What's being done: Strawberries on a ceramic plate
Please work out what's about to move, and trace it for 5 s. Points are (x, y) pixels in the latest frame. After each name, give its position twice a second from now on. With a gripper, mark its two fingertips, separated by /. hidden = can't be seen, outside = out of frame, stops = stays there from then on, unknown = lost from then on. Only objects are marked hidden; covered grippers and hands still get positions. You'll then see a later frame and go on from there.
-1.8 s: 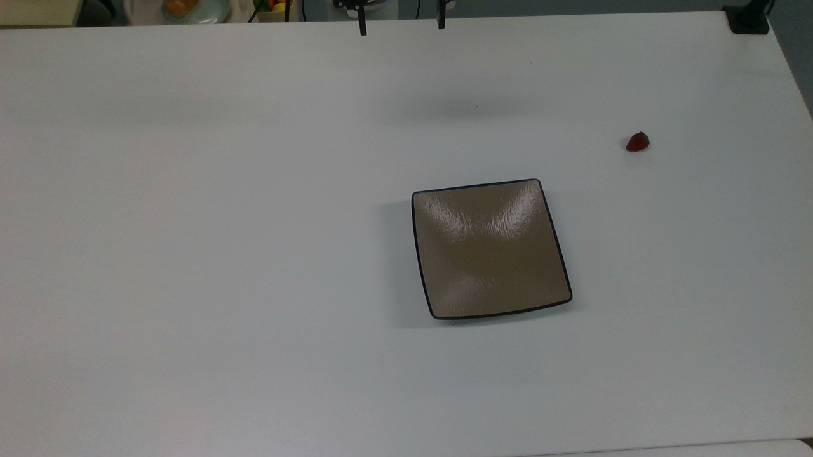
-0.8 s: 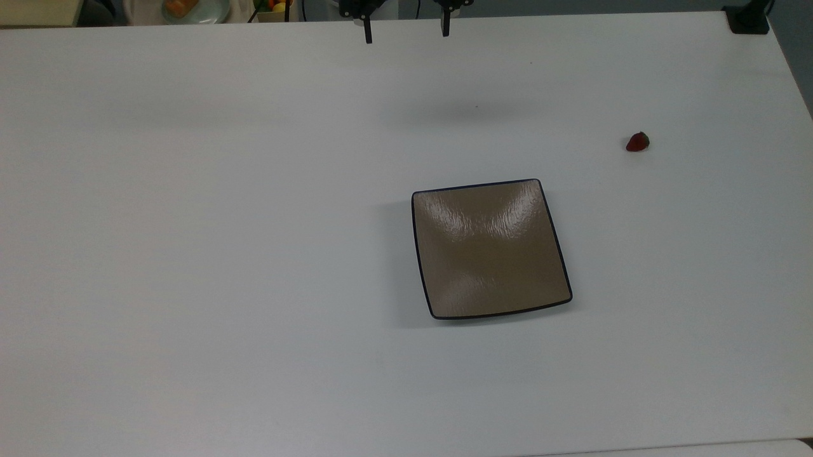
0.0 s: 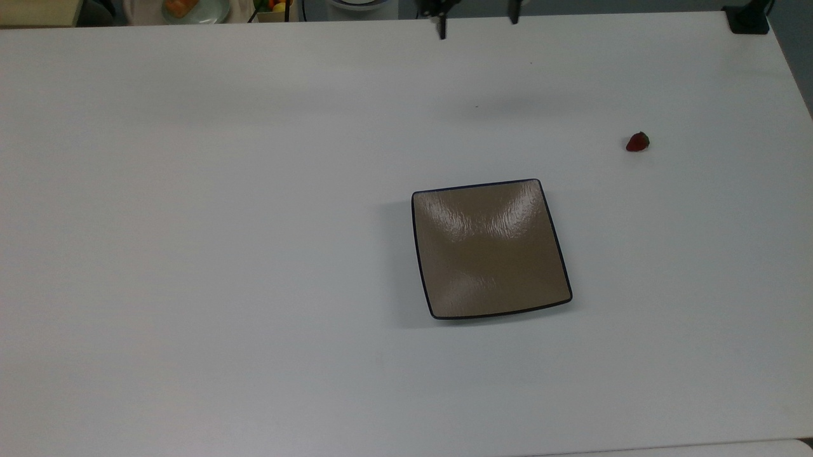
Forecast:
red strawberry: (638, 142) (638, 142) (638, 142) (638, 142) (638, 142) (638, 142) (638, 142) (638, 142) (638, 143) (641, 140) (638, 114)
gripper: (446, 34)/(511, 21) (534, 10)/outside (617, 39)/(682, 23) (641, 72)/(700, 53) (637, 95)/(688, 78) (636, 116)/(685, 100) (630, 132)/(676, 116) (619, 145)/(661, 130) (625, 150)/(643, 144) (632, 150)/(651, 144) (629, 121)/(651, 116)

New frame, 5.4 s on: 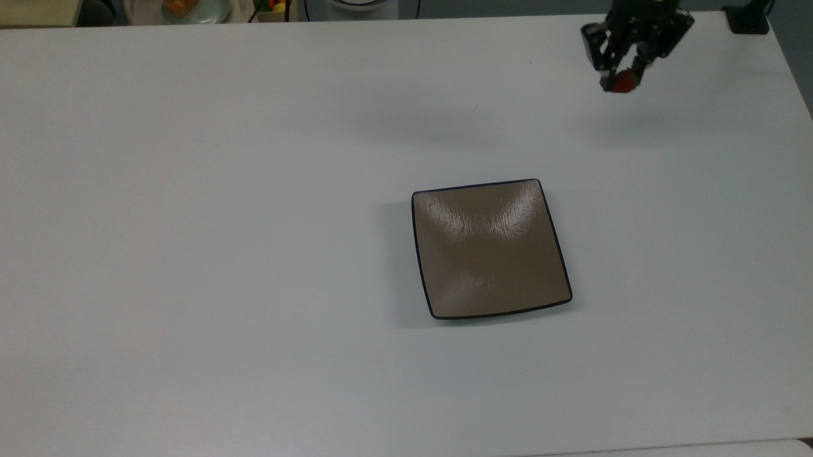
red strawberry: (622, 81) (547, 58) (477, 73) (437, 135) (449, 207) (474, 245) (483, 260) stops
gripper: (605, 87)/(629, 82) (532, 52)/(559, 46) (455, 75)/(482, 69) (421, 134)/(447, 128) (431, 212)/(455, 206) (462, 248)/(484, 242) (472, 263)/(501, 253) (462, 261)/(516, 243) (434, 191)/(494, 175) (382, 77)/(448, 65) (321, 0)/outside

